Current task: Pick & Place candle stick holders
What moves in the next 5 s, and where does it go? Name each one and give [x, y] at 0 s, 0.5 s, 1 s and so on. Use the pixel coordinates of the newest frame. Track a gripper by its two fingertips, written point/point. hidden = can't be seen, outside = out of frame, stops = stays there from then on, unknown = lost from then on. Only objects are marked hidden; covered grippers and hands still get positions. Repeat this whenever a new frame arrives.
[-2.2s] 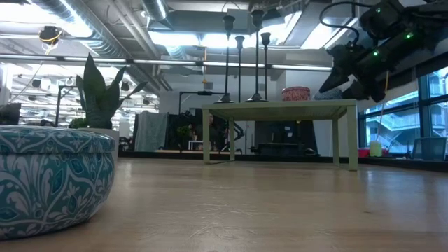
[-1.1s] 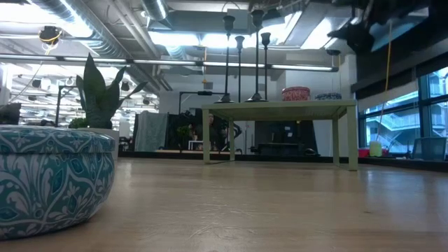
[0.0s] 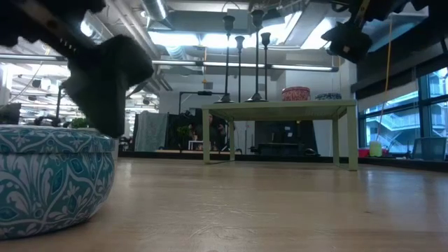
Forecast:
teal floral patterned tin: [46, 181] [56, 179] [92, 173] [220, 111] [258, 74] [262, 68] [262, 68] [281, 61] [313, 50] [344, 39] [352, 40]
robot's left gripper: [111, 128]/outside [106, 164]/outside [133, 160]/[60, 152] [230, 103]/[228, 104] [254, 66]/[264, 65] [256, 58]/[269, 57] [256, 57]/[270, 57] [256, 49]/[270, 43] outside outside outside
robot's right gripper: outside/[324, 37] outside/[312, 36] [310, 13]/[304, 59] [282, 43]/[292, 92] [258, 49]/[269, 95] [255, 51]/[264, 89] [256, 53]/[262, 85] [257, 49]/[262, 81] [258, 12]/[258, 50] outside/[296, 18] [335, 18]/[339, 41]

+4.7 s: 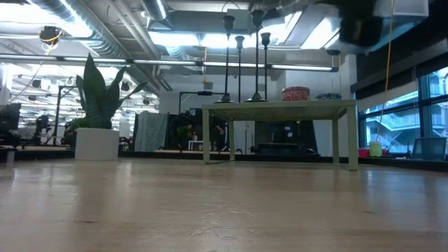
teal floral patterned tin: [357, 35] [349, 44] [345, 59] [343, 76] [341, 83] [338, 90] [336, 87] [334, 84] stops
robot's right gripper: outside/[317, 2] [341, 33]/[347, 52] [339, 41]/[346, 58] [335, 71]/[342, 88] [331, 80]/[340, 95] [331, 85]/[340, 99] [331, 85]/[339, 98] [327, 77]/[335, 92] stops

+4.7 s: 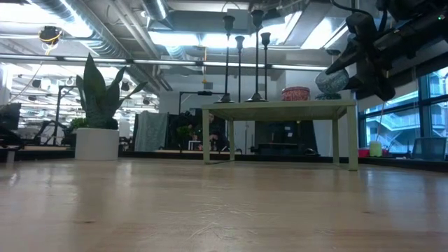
teal floral patterned tin: [332, 80] [333, 82] [334, 83] [334, 83] [333, 82] [333, 83] [334, 85] [335, 87] stops
robot's right gripper: [326, 74]/[332, 89] [326, 75]/[333, 90] [327, 78]/[334, 92] [327, 77]/[335, 92] [327, 77]/[335, 92] [326, 77]/[334, 92] [326, 78]/[334, 92] [326, 78]/[334, 92] [330, 84]/[339, 98] [327, 85]/[338, 100] [323, 83]/[334, 99]

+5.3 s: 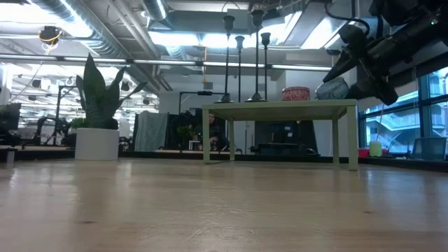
robot's right gripper: [323, 82]/[335, 100] [327, 71]/[336, 90] [333, 78]/[344, 96] [340, 53]/[347, 74] [371, 19]/[374, 46] outside outside outside outside [338, 7]/[338, 8] outside/[352, 1]

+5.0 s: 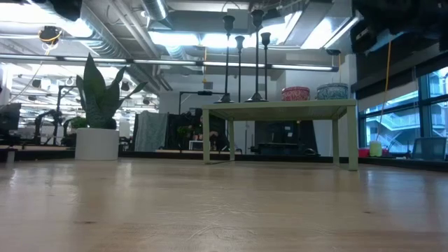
robot's left gripper: outside outside [101, 9]/[101, 8] [121, 30]/[121, 30] [128, 50]/[128, 50] [125, 39]/[125, 39] [123, 38]/[123, 38] [124, 40]/[124, 40] [123, 68]/[123, 68] stops
robot's right gripper: outside/[352, 1] [352, 16]/[351, 18] [352, 23]/[351, 24] [350, 37]/[348, 38] [350, 33]/[349, 34] [348, 48]/[347, 49] [342, 64]/[342, 65] [342, 70]/[342, 71] stops

